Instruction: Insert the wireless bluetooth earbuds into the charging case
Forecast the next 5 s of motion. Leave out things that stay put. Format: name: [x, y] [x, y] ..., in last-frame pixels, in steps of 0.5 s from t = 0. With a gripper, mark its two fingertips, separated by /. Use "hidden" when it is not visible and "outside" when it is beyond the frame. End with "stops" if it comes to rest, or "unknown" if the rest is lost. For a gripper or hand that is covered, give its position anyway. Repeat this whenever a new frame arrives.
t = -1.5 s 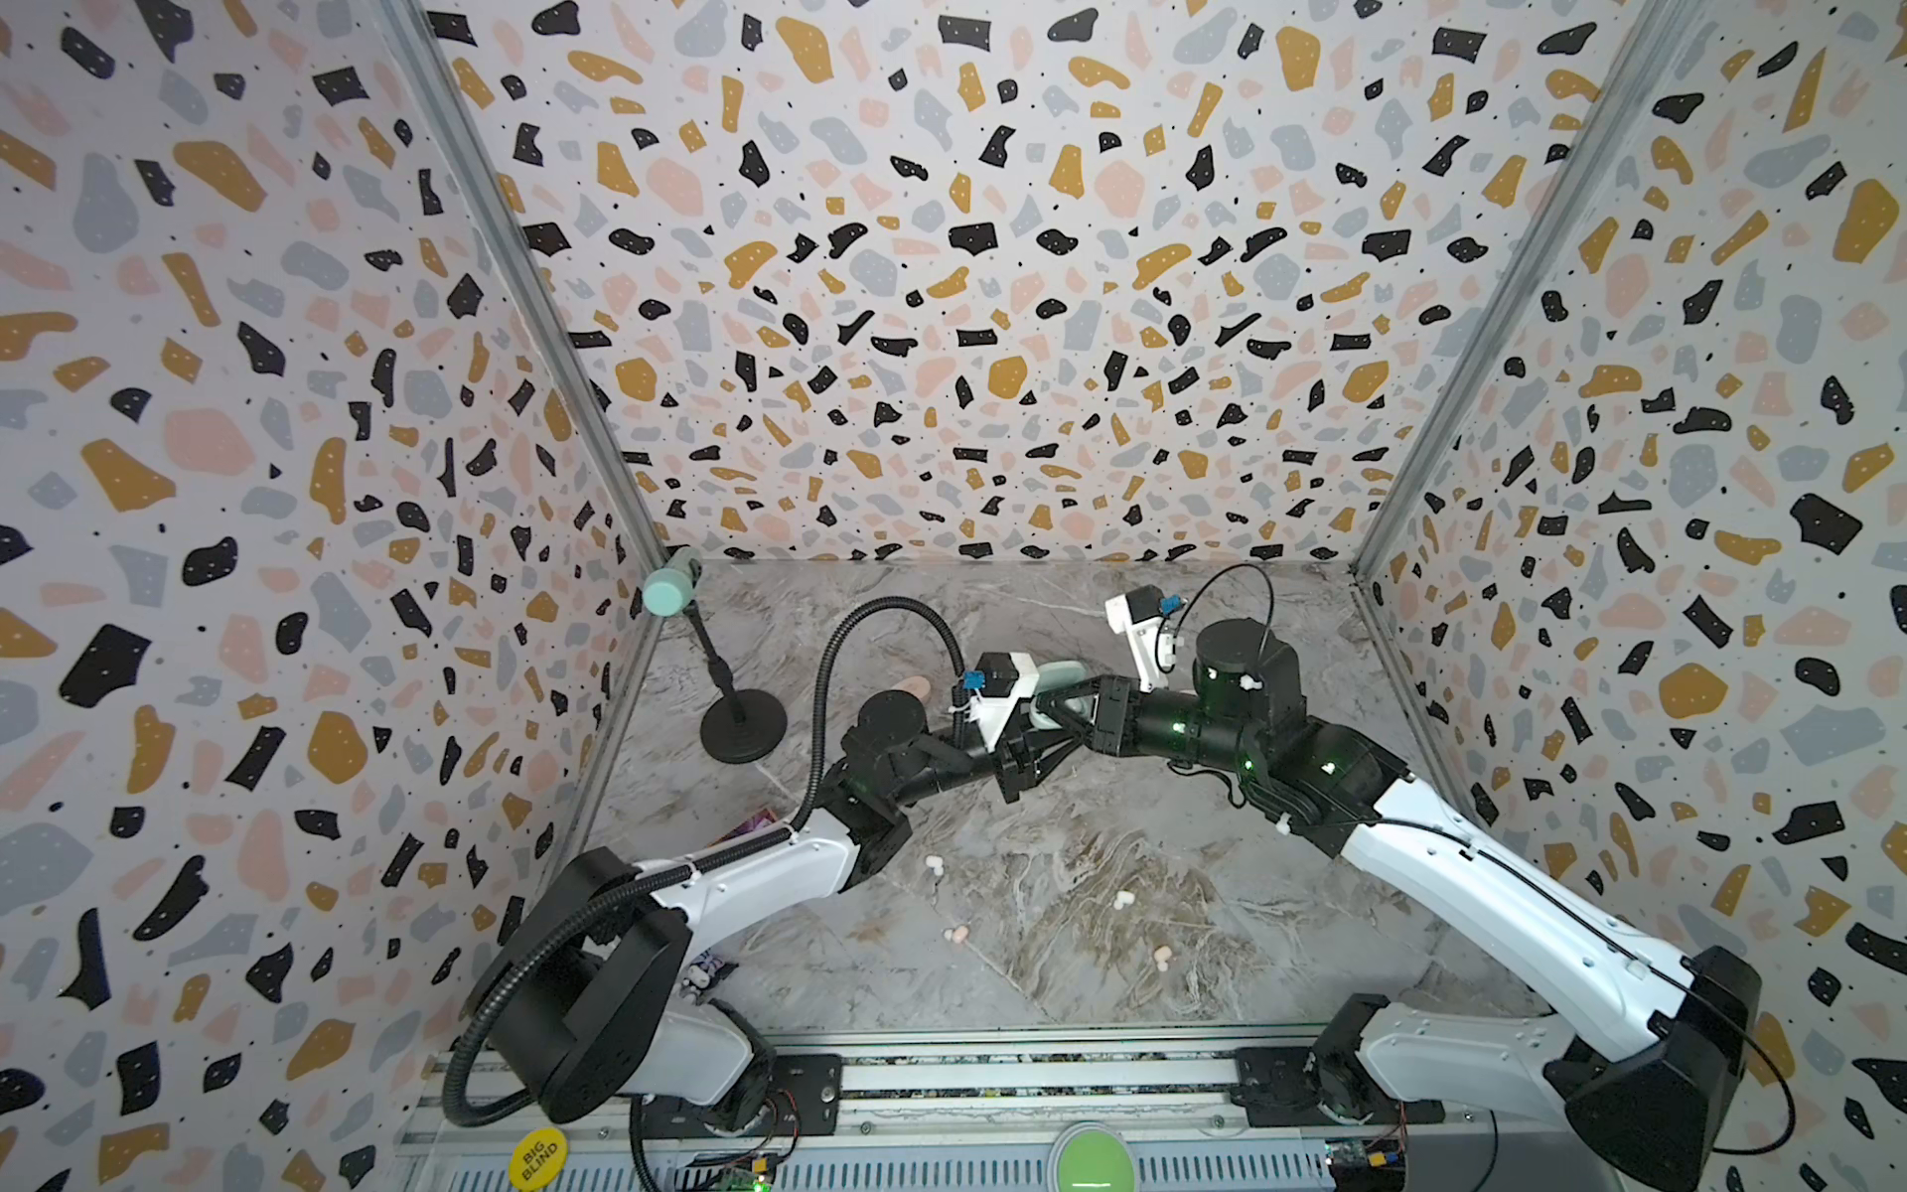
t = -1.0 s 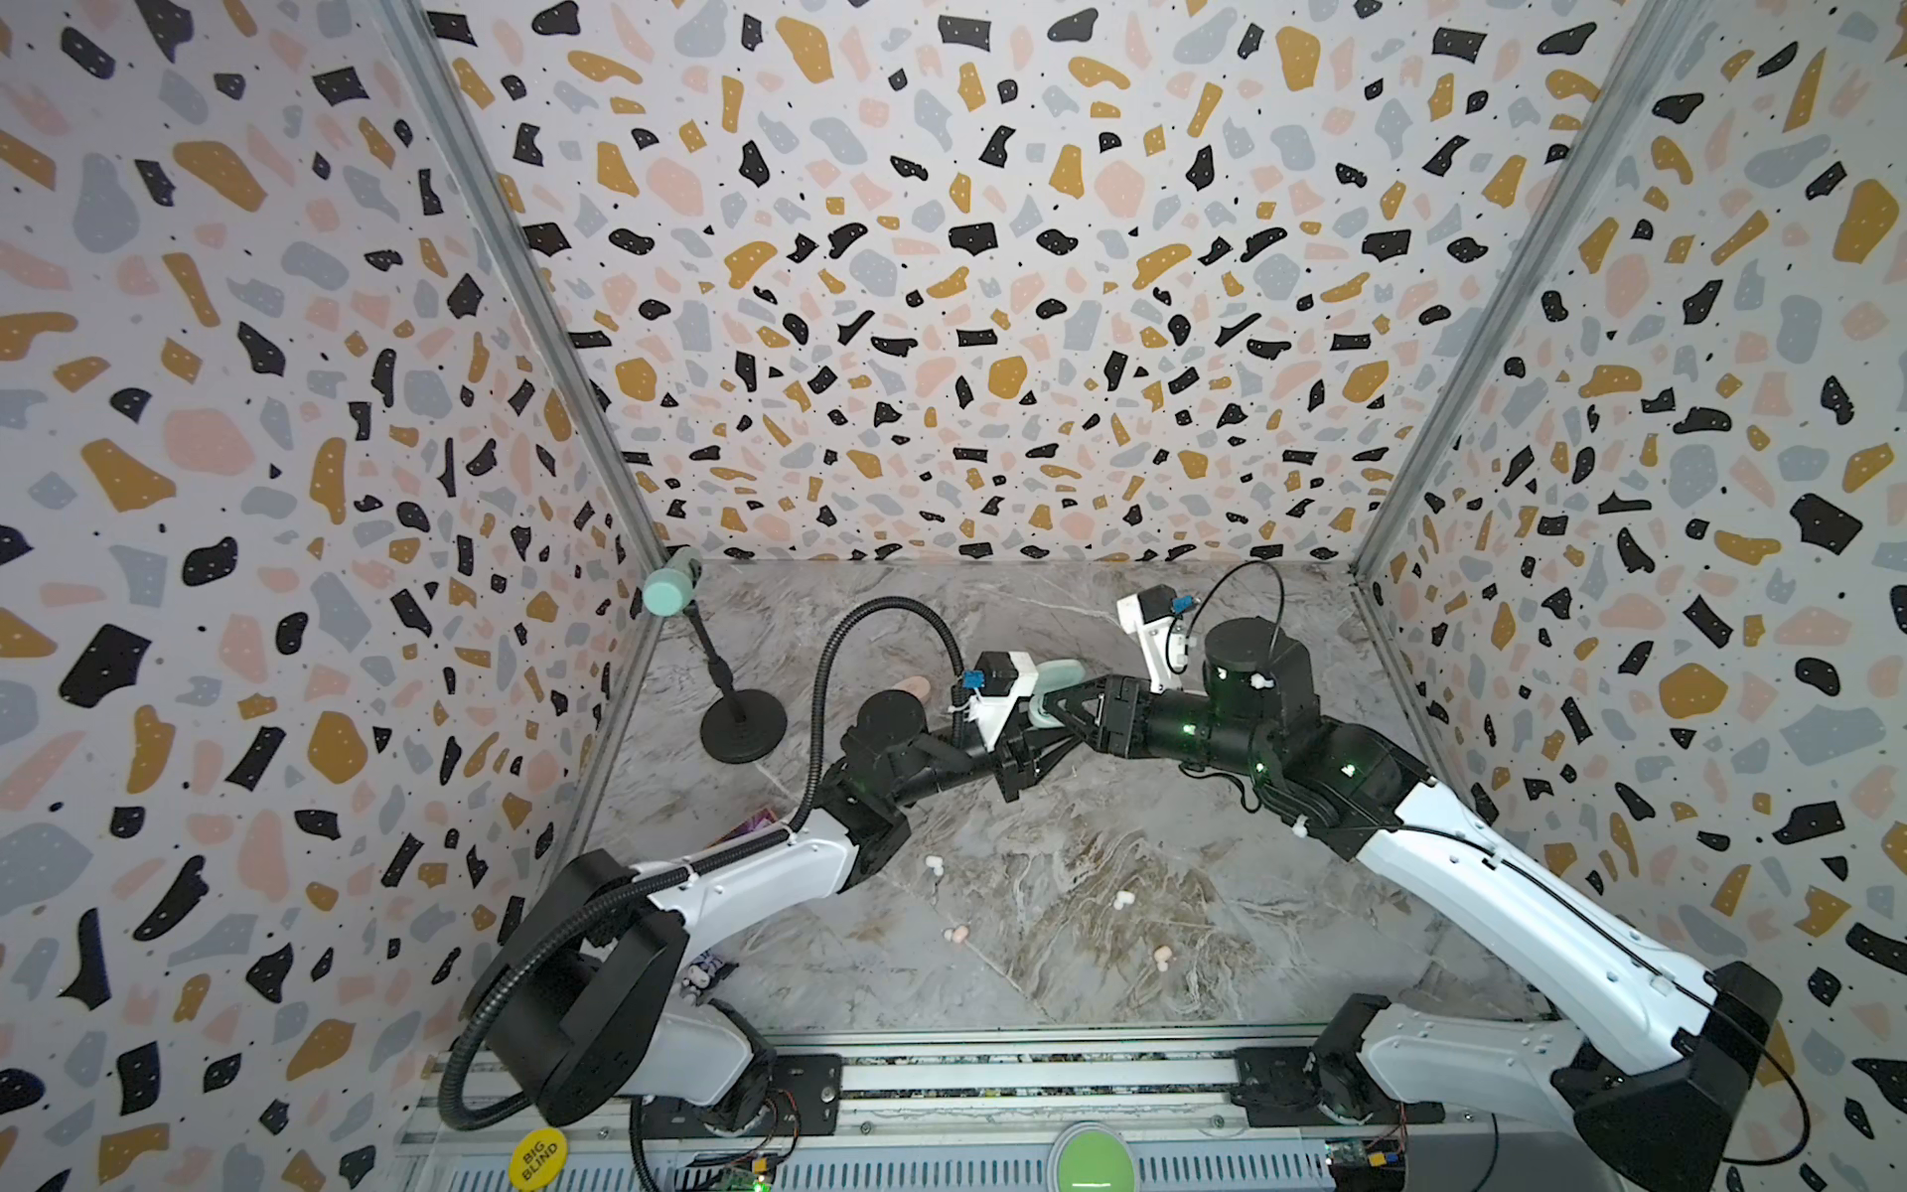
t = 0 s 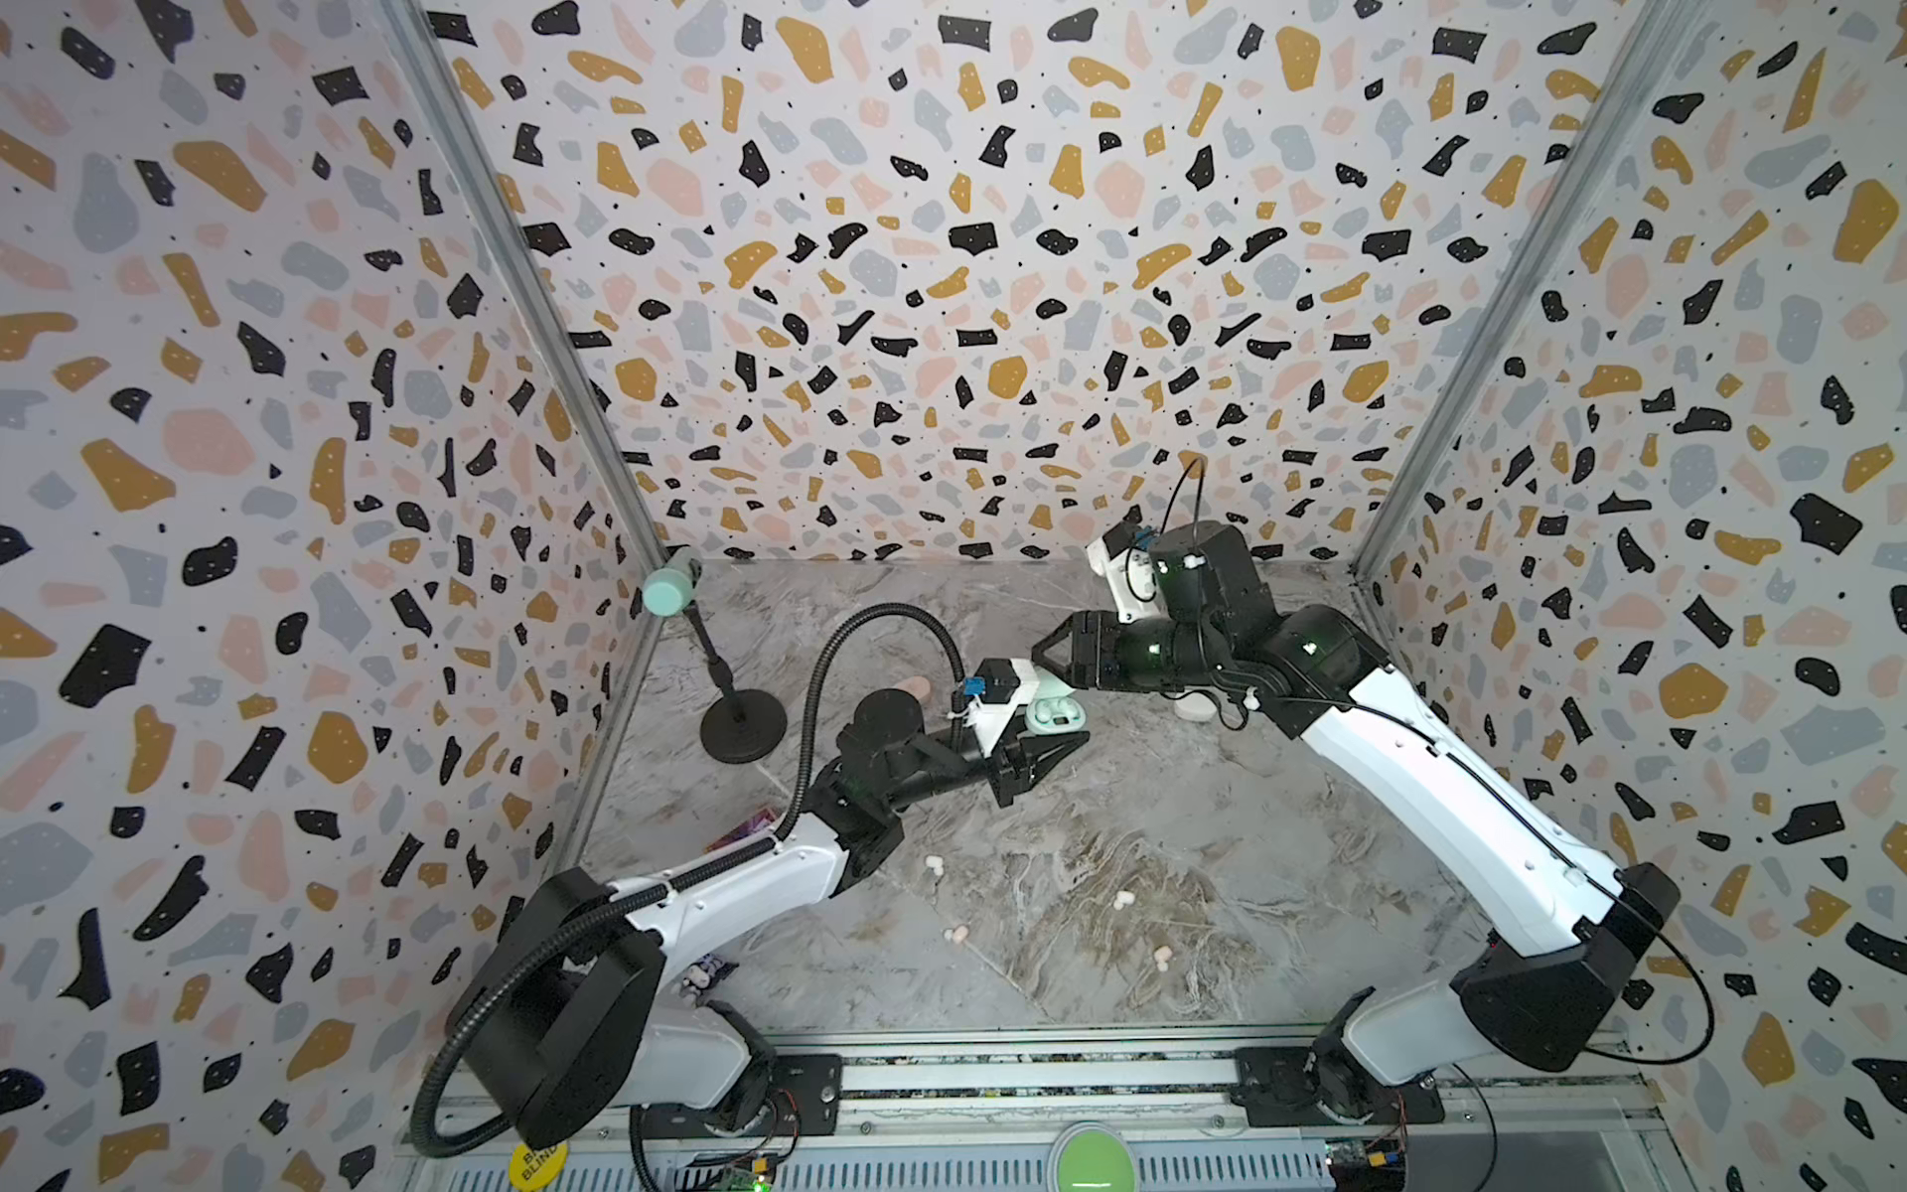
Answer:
mint green charging case: [1052, 703] [1051, 706] [1049, 708] [1049, 709] hidden hidden hidden hidden [1228, 858] stops
robot's left gripper: [1072, 706]/[1087, 736] [1070, 710]/[1086, 740] [1069, 713]/[1085, 742] [1069, 713]/[1085, 742] [1069, 712]/[1084, 742] [999, 705]/[1055, 762] [927, 718]/[998, 751] stops
robot's right gripper: [1033, 653]/[1068, 657] [1049, 700]/[1082, 702] [1039, 719]/[1085, 720] [1015, 728]/[1061, 727] [1016, 729]/[1059, 728] [1130, 743]/[1172, 749] [1203, 838]/[1245, 851] [1207, 855]/[1256, 873] [1199, 777]/[1261, 802] [1177, 712]/[1236, 726] [1169, 696]/[1224, 705]

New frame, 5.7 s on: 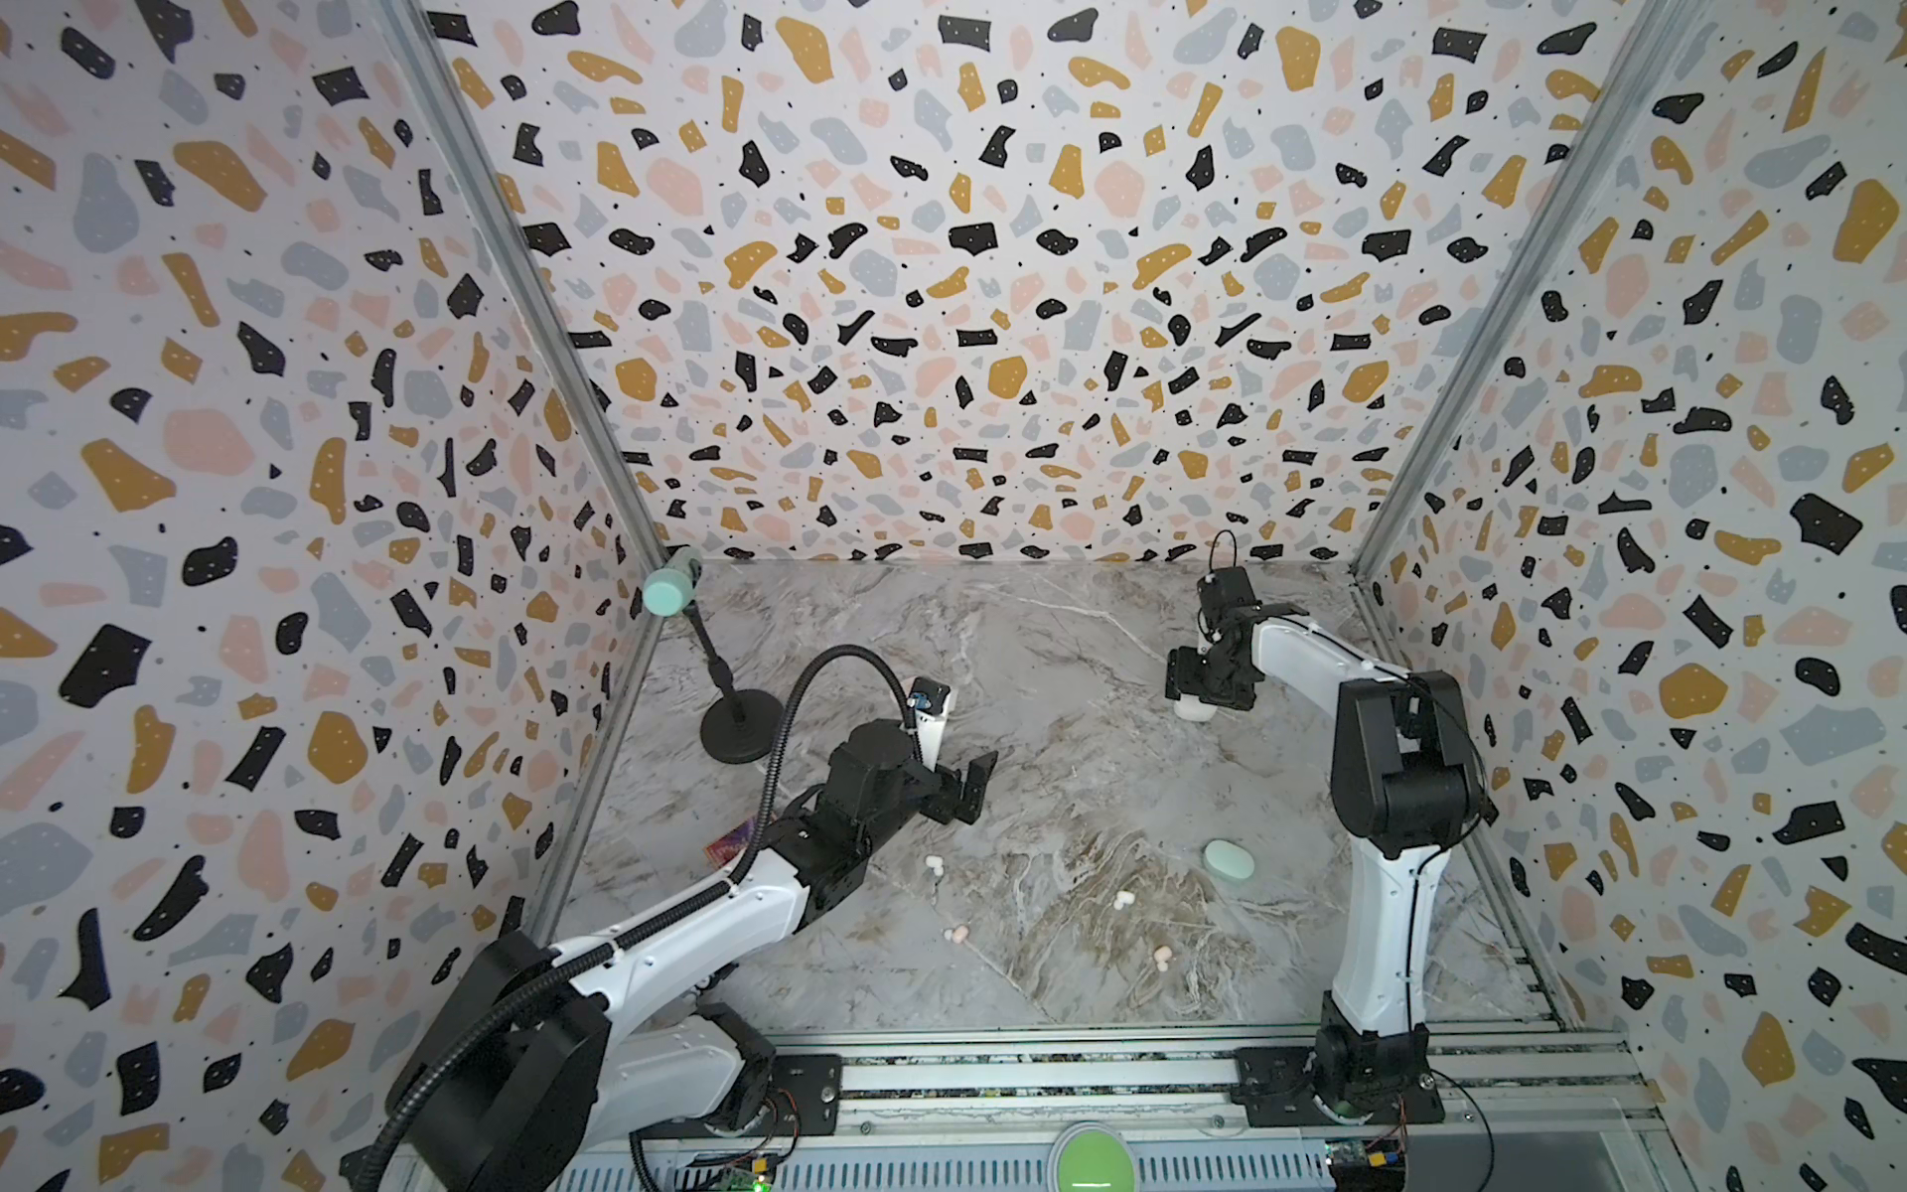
white charging case: [1195, 706] [1195, 706] [1195, 706] [1195, 706] [1195, 703] [1167, 727] [1138, 766] [1126, 790] stops
robot's left gripper: [922, 725]/[991, 755] [922, 725]/[991, 756] [923, 725]/[992, 756] [924, 726]/[993, 757] [951, 733]/[1014, 770] [1041, 748]/[1086, 806] [1117, 764]/[1146, 836] [1130, 758]/[1152, 815] stops
robot's right gripper: [1170, 691]/[1216, 699] [1173, 694]/[1213, 700] [1172, 703]/[1215, 709] [1174, 701]/[1213, 706] [1171, 697]/[1211, 702] [1145, 696]/[1187, 700] [1113, 759]/[1155, 762] [1099, 779]/[1142, 782] stops

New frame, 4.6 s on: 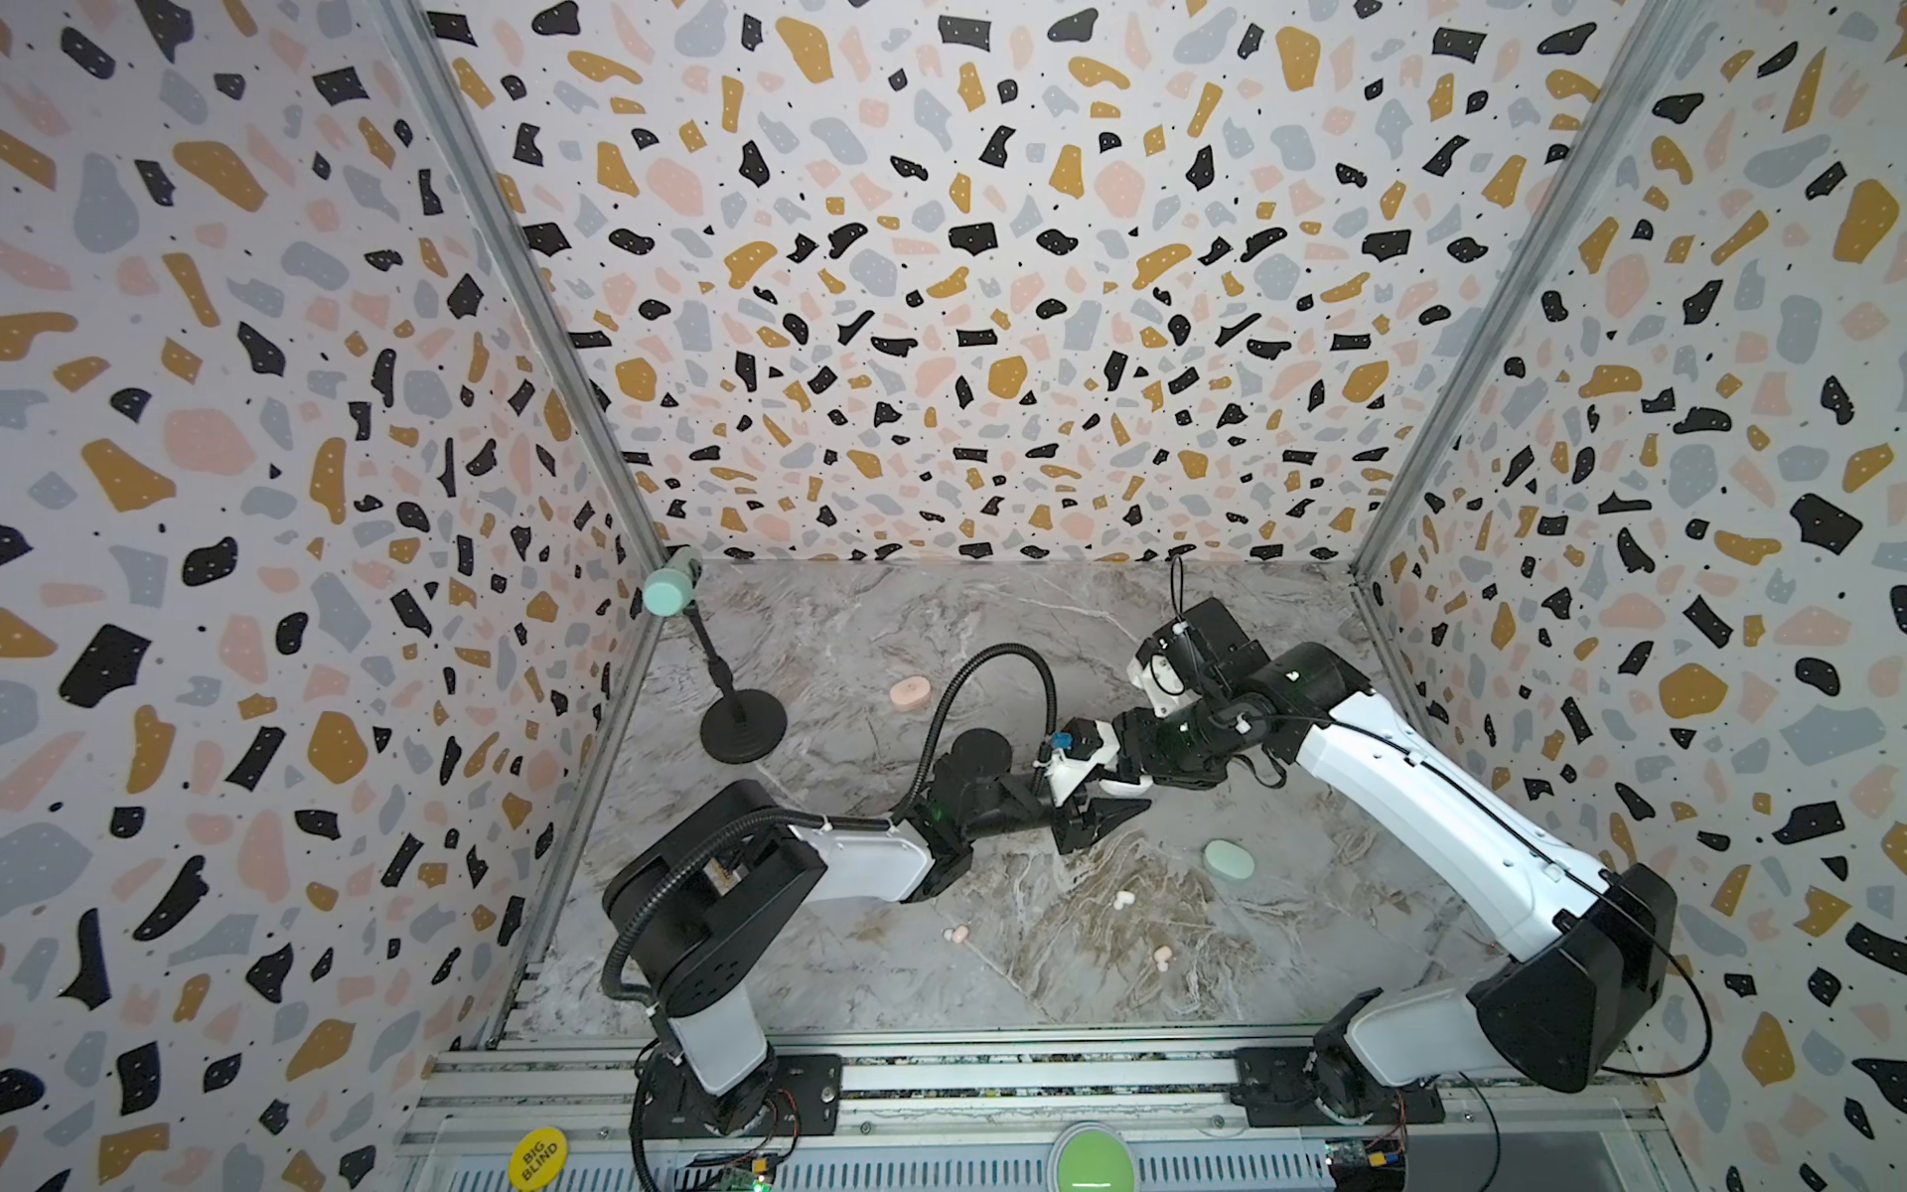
robot's left gripper: [1135, 768]/[1150, 807] [1136, 770]/[1148, 801] [1134, 771]/[1147, 802] [1132, 773]/[1145, 804] [1138, 767]/[1150, 799] [1138, 766]/[1150, 799] [1139, 764]/[1151, 796] [1135, 772]/[1147, 803] [1131, 794]/[1142, 824] [1135, 813]/[1141, 845] [1136, 815]/[1140, 849]
robot's right gripper: [1097, 773]/[1141, 776] [1096, 774]/[1139, 778] [1095, 775]/[1138, 779] [1094, 778]/[1139, 783] [1098, 772]/[1147, 777] [1099, 771]/[1152, 776] [1100, 768]/[1155, 774] [1104, 759]/[1157, 769] [1125, 760]/[1178, 765] [1129, 796]/[1163, 774] [1106, 831]/[1137, 797]

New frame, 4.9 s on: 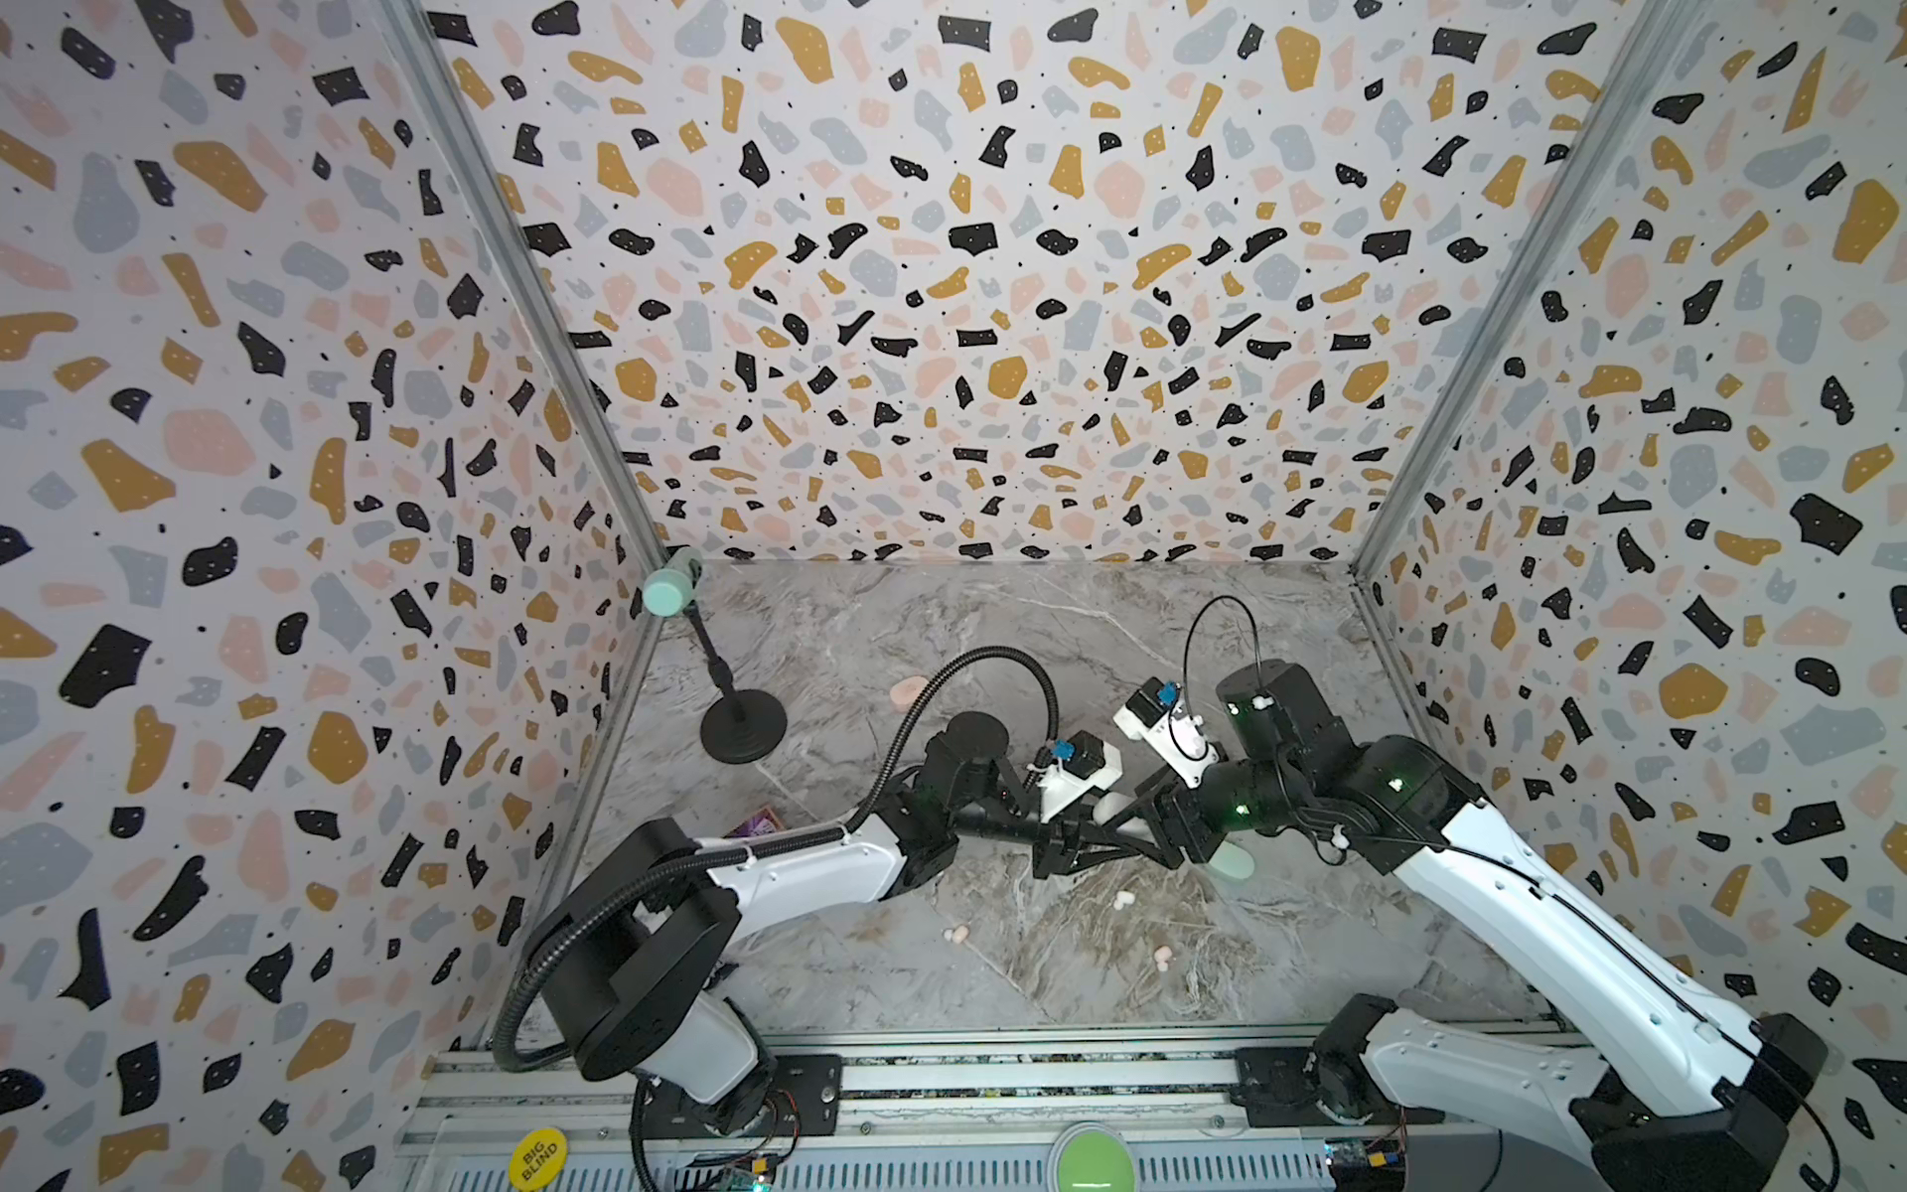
white charging case: [1111, 811] [1110, 809] [1109, 808] [1110, 806] [1099, 796] [1067, 776] [1034, 755] [1021, 756] stops
robot's left gripper: [1136, 816]/[1140, 849] [1132, 821]/[1137, 853] [1129, 814]/[1134, 847] [1127, 822]/[1132, 854] [1126, 813]/[1131, 843] [1079, 779]/[1089, 806] [1046, 760]/[1060, 787] [1031, 771]/[1047, 796] stops
robot's right gripper: [1105, 831]/[1136, 796] [1108, 826]/[1140, 794] [1111, 816]/[1145, 786] [1128, 785]/[1169, 759] [1119, 781]/[1170, 750] [1121, 784]/[1171, 767] [1110, 885]/[1166, 900] [1095, 885]/[1146, 911] [1086, 883]/[1137, 910] [1076, 877]/[1127, 902] [1088, 865]/[1131, 880]

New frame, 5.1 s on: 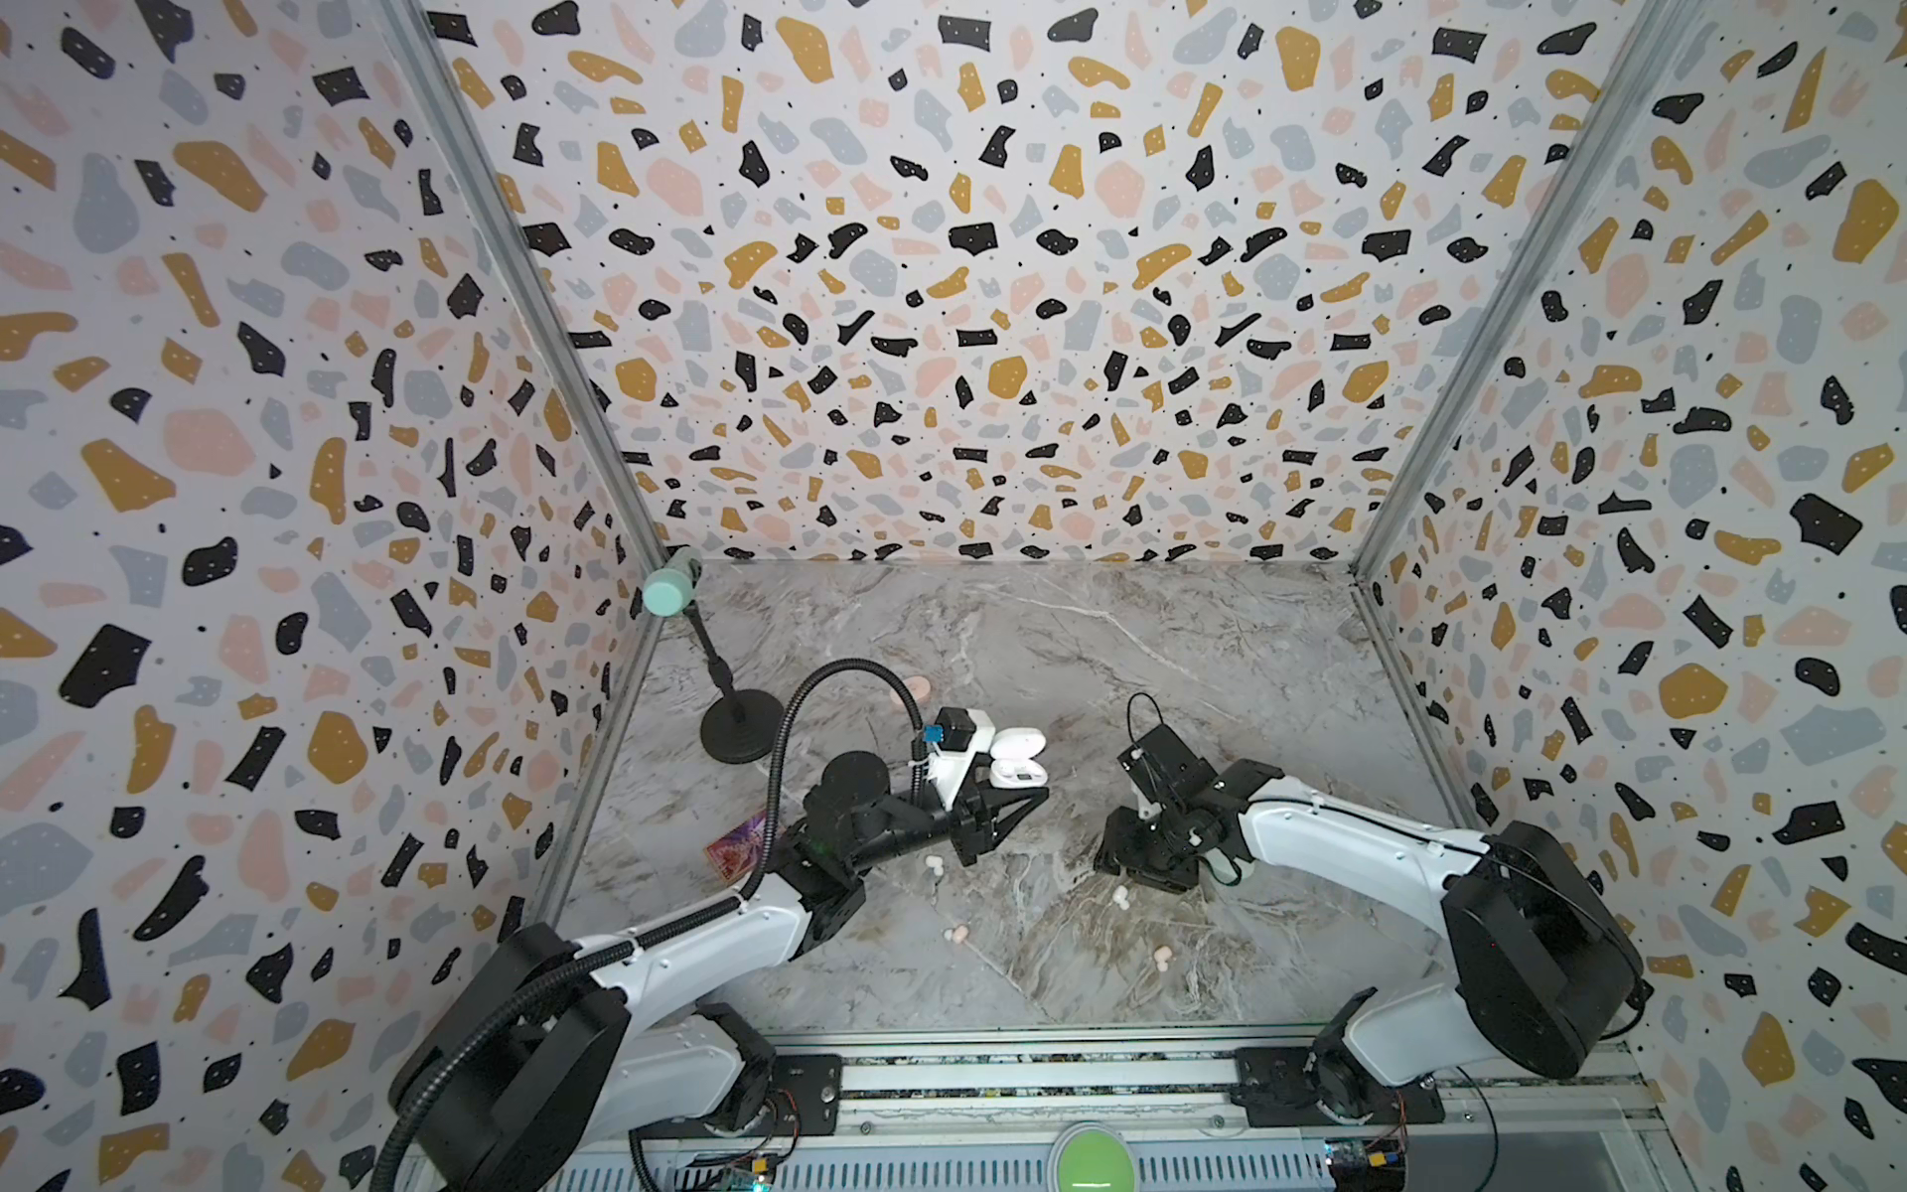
white charging case: [1016, 757] [1016, 757] [1016, 759] [1016, 760] [1016, 760] [1016, 760] [1035, 754] [1059, 746] [1080, 750] stops
white earbud: [1123, 897] [1123, 897] [1123, 897] [1123, 897] hidden hidden hidden [1123, 754] [1112, 754] [1101, 756] hidden
robot's left gripper: [1029, 767]/[1046, 792] [1029, 767]/[1046, 792] [1029, 767]/[1045, 792] [1028, 769]/[1044, 794] [1027, 769]/[1044, 794] [1027, 769]/[1044, 794] [1035, 767]/[1051, 792] [1069, 750]/[1081, 780] [1103, 759]/[1111, 789] stops
robot's right gripper: [1095, 867]/[1133, 879] [1103, 884]/[1130, 891] [1106, 889]/[1129, 895] [1108, 892]/[1128, 896] [1112, 895]/[1125, 897] [1115, 893]/[1125, 894] [1107, 813]/[1116, 814] [1122, 758]/[1129, 757] [1111, 758]/[1117, 755] [1100, 753]/[1104, 750] [1093, 763]/[1098, 760]

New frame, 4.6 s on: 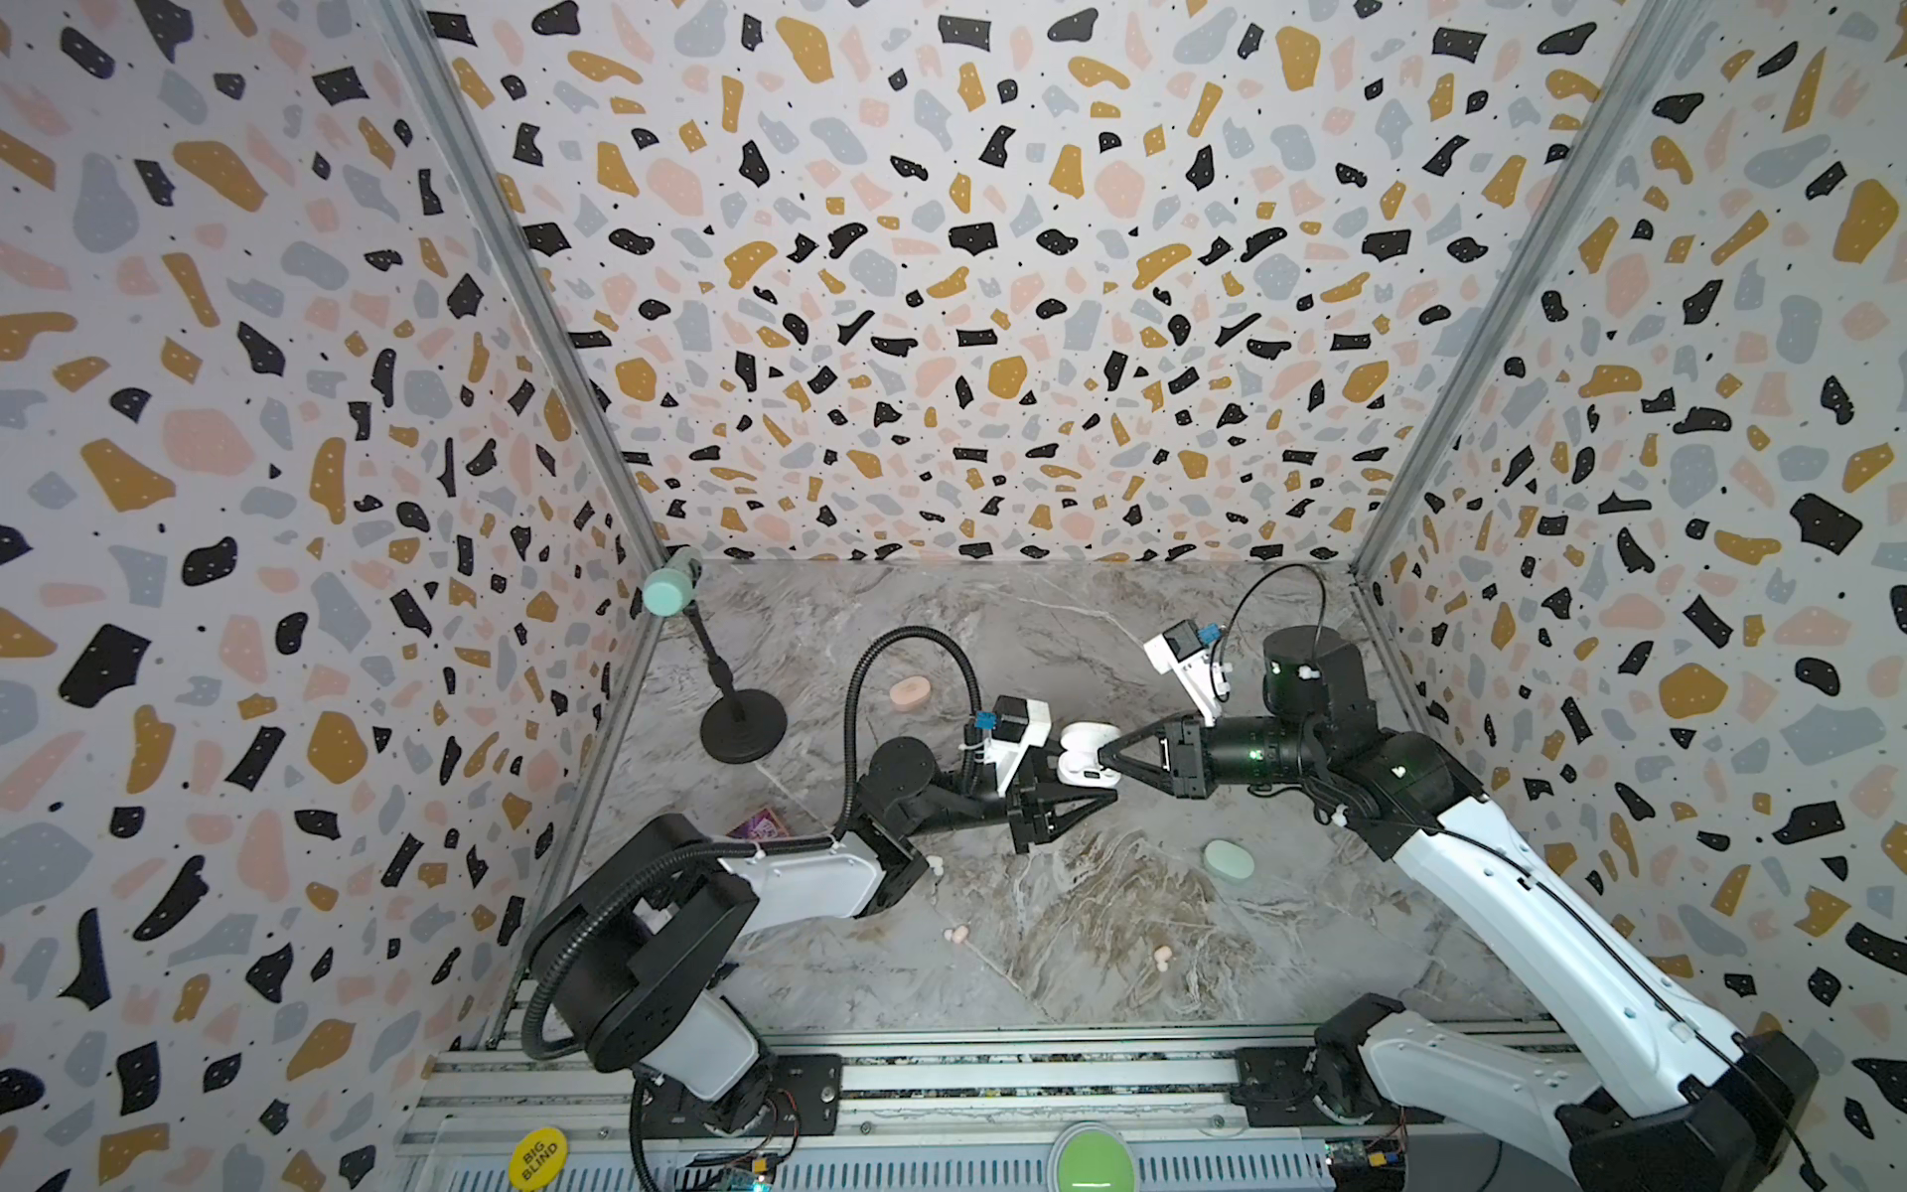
white charging case: [1088, 754] [1087, 752] [1086, 750] [1085, 748] [1006, 705] [945, 669] [918, 649] [918, 635] [922, 635] [929, 639] [942, 646]
robot's left gripper: [1109, 763]/[1116, 794] [1110, 765]/[1117, 796] [1109, 766]/[1117, 797] [1107, 760]/[1115, 791] [1024, 712]/[1039, 738] [952, 675]/[972, 695] [930, 654]/[950, 669] [933, 644]/[953, 659] [936, 646]/[955, 662] [948, 651]/[966, 667] [961, 658]/[979, 676]
robot's right gripper: [1098, 756]/[1103, 754] [1093, 763]/[1098, 760] [1093, 759]/[1106, 754] [1096, 751]/[1114, 743] [1076, 811]/[1098, 795] [976, 907]/[1013, 882] [927, 889]/[966, 861] [929, 858]/[968, 833] [1018, 832]/[1060, 815] [1049, 824]/[1093, 813] [1031, 818]/[1058, 816]

